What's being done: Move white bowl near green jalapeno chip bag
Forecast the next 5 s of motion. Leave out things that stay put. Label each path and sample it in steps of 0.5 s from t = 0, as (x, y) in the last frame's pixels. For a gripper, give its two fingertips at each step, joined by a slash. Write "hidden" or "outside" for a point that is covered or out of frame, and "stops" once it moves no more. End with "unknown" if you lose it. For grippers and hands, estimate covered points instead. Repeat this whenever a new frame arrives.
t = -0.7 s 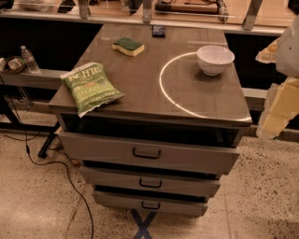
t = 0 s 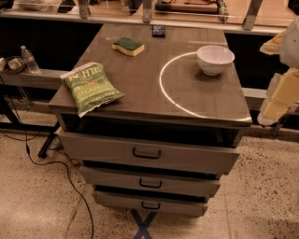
white bowl: (215, 60) (215, 60) (215, 60) (215, 60) (215, 60) (215, 59) (217, 61) (212, 49) (200, 43) (181, 39) (160, 43)
robot gripper with yellow fingers: (261, 50)/(263, 123) (249, 43)/(247, 106) (238, 37)/(231, 89) (229, 36)/(219, 77) (223, 46)/(216, 75) (217, 57)/(212, 72) (213, 59)/(208, 70) (211, 50)/(206, 61) (201, 45)/(196, 57) (183, 42)/(179, 54) (163, 46)/(161, 58)

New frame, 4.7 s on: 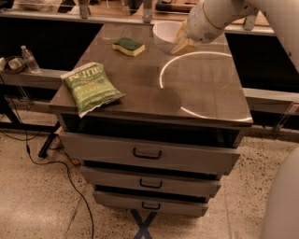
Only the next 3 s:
white bowl: (171, 37) (154, 46) (137, 54) (125, 61) (123, 68) (122, 72) (122, 72)
robot gripper with yellow fingers: (174, 41)/(171, 53) (158, 49)/(156, 61) (141, 57)/(141, 69) (128, 63)/(132, 78) (123, 66)/(133, 89) (130, 54)/(144, 90) (163, 13)/(173, 72)

